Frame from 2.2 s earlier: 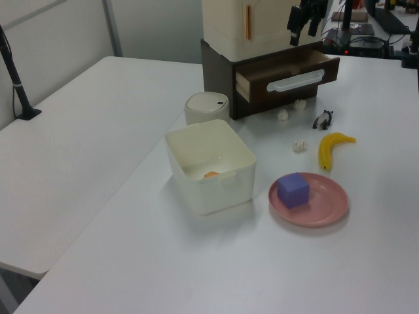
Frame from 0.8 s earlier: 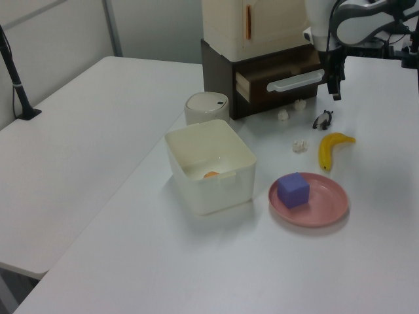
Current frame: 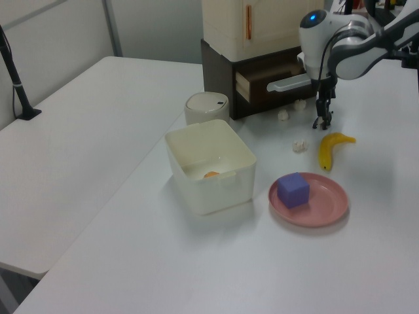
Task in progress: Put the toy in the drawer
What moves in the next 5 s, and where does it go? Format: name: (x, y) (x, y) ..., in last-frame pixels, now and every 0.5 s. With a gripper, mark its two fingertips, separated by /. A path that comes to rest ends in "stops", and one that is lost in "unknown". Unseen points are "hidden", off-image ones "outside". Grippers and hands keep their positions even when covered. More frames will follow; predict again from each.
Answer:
gripper: (332, 99)/(326, 119) (330, 106)/(319, 126) (330, 106)/(318, 126) (330, 106)/(318, 126) (330, 106)/(319, 126) (329, 105)/(318, 125) (330, 90)/(317, 109) (337, 91)/(324, 110) (339, 89)/(325, 106) (339, 88)/(324, 104) (329, 86)/(313, 102)

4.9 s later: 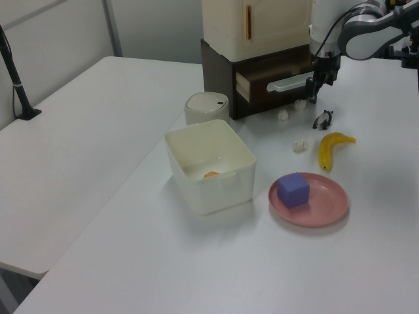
gripper: (329, 85)/(314, 101) (329, 90)/(314, 106) (328, 88)/(313, 104) (329, 83)/(313, 99) (330, 83)/(314, 99) (330, 83)/(314, 99) (330, 82)/(315, 99) (331, 82)/(315, 98) (332, 77)/(315, 93) (334, 73)/(317, 88) (331, 90)/(316, 105)

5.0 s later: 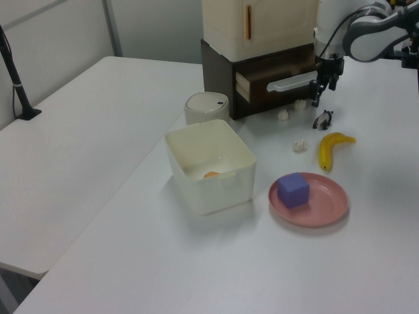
black and white panda toy: (323, 120) (323, 120) (323, 120) (323, 120) (323, 120) (321, 119) (323, 117) (328, 122) (331, 127) stops
gripper: (331, 90)/(316, 105) (333, 100)/(318, 116) (334, 112)/(320, 129) (331, 109)/(315, 125) (330, 110)/(315, 127) (326, 110)/(315, 123) (320, 108)/(314, 116) (318, 112)/(315, 116) (321, 108)/(315, 114) (339, 109)/(318, 123) (354, 119)/(329, 131)

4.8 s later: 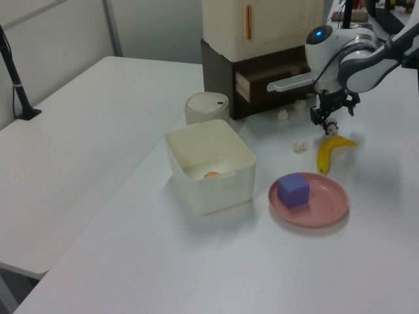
black and white panda toy: (331, 127) (335, 129) (336, 126) (327, 115) (298, 66) (295, 55) (296, 46) (290, 48) (277, 66) (258, 71) (259, 71)
gripper: (350, 115)/(326, 127) (355, 122)/(331, 133) (348, 126)/(337, 131) (335, 117)/(324, 121) (303, 65)/(293, 66) (302, 52)/(291, 53) (303, 43)/(292, 44) (296, 46)/(286, 45) (303, 43)/(282, 42) (306, 33)/(280, 32) (320, 25)/(292, 28)

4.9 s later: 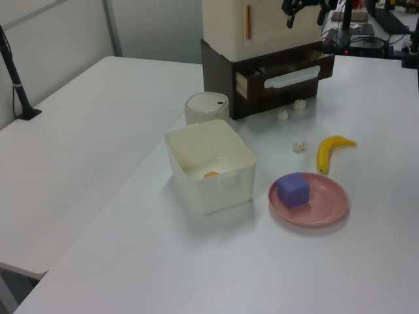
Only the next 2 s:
gripper: (318, 25)/(291, 27) (329, 20)/(306, 30) (327, 36)/(315, 50) (329, 39)/(317, 53) (329, 33)/(316, 46)

